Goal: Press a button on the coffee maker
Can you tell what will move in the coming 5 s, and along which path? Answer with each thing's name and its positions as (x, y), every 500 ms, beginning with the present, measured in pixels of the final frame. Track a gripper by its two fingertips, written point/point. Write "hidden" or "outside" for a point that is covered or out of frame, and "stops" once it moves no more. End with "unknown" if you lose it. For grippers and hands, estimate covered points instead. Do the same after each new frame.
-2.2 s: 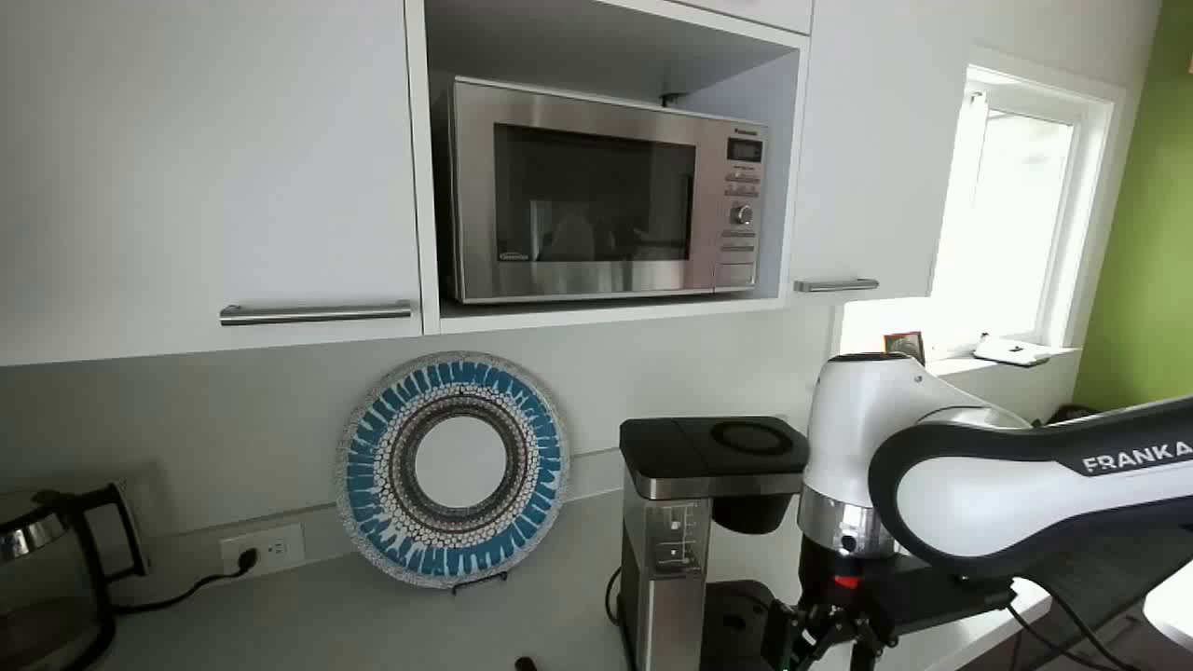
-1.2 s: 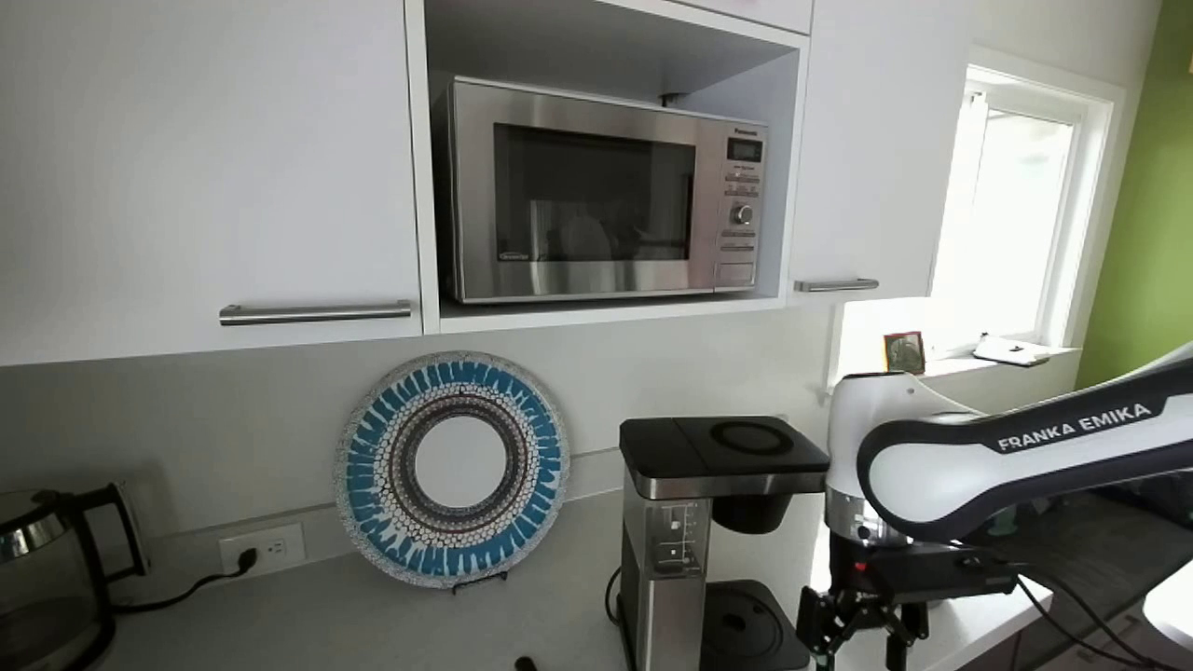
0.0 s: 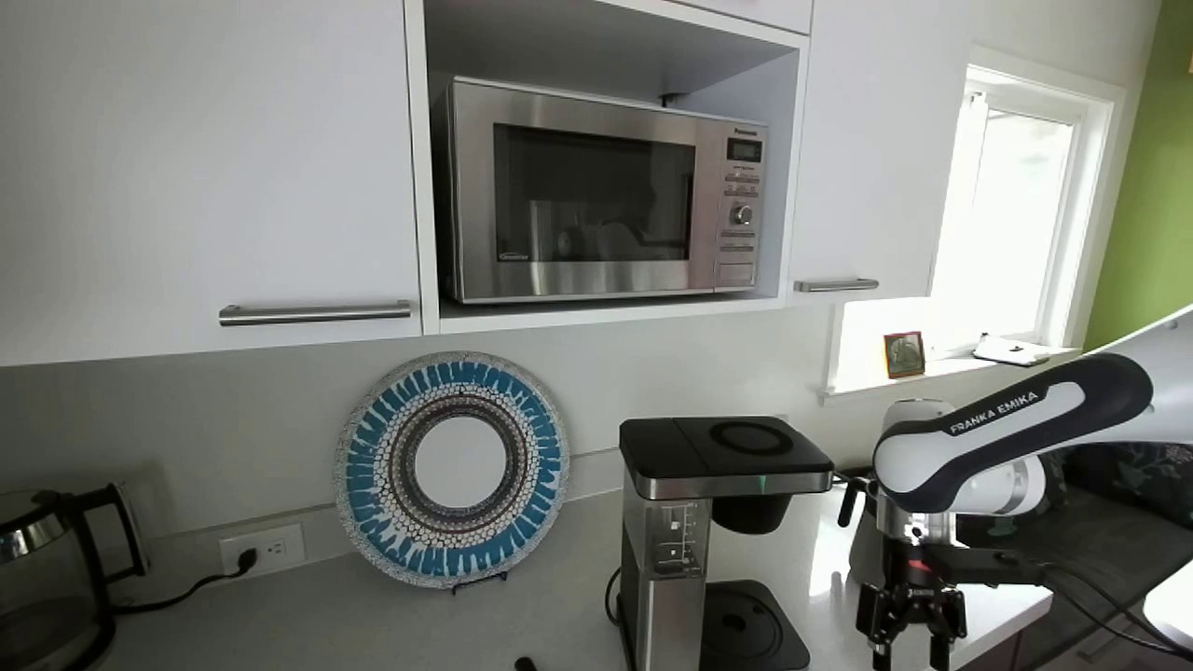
gripper: (936, 669)/outside (911, 653)/(866, 649) (894, 665)/(850, 642) (878, 668)/(844, 637) (836, 649)/(830, 643) (819, 644)/(819, 643) (815, 651)/(814, 651) (804, 654)/(804, 654) stops

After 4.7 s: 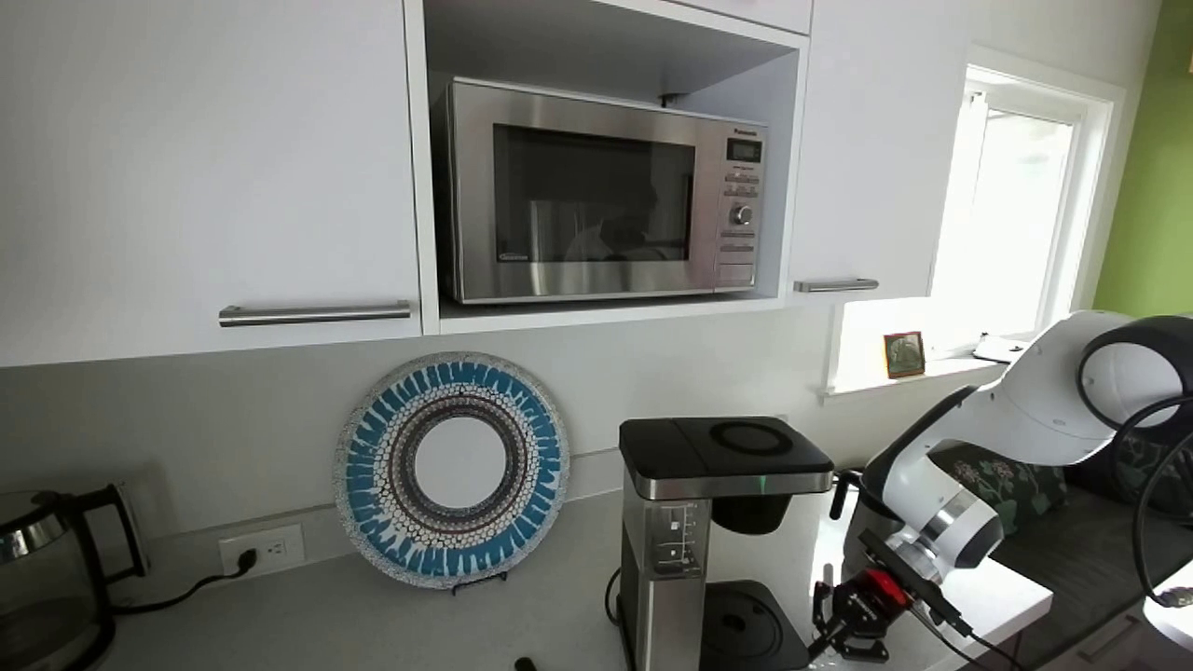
gripper: (808, 661)/(807, 661) (808, 661)/(808, 661) (807, 660)/(807, 659) (803, 654)/(803, 653) (803, 656)/(803, 655) (802, 655)/(802, 655) (801, 651)/(801, 650) (801, 651)/(800, 650) (803, 657)/(802, 656) (830, 667)/(800, 637) (867, 647)/(815, 611)

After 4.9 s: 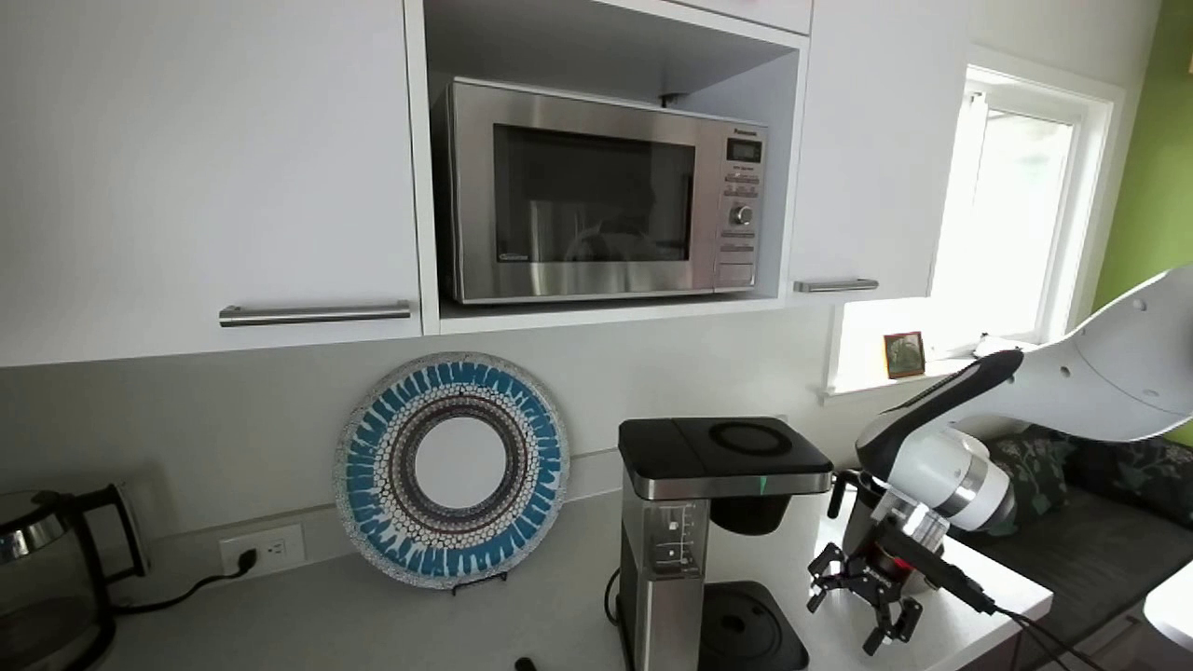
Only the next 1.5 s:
gripper: (864, 652)/(811, 614) (892, 620)/(840, 597) (923, 589)/(874, 580) (936, 559)/(890, 553)

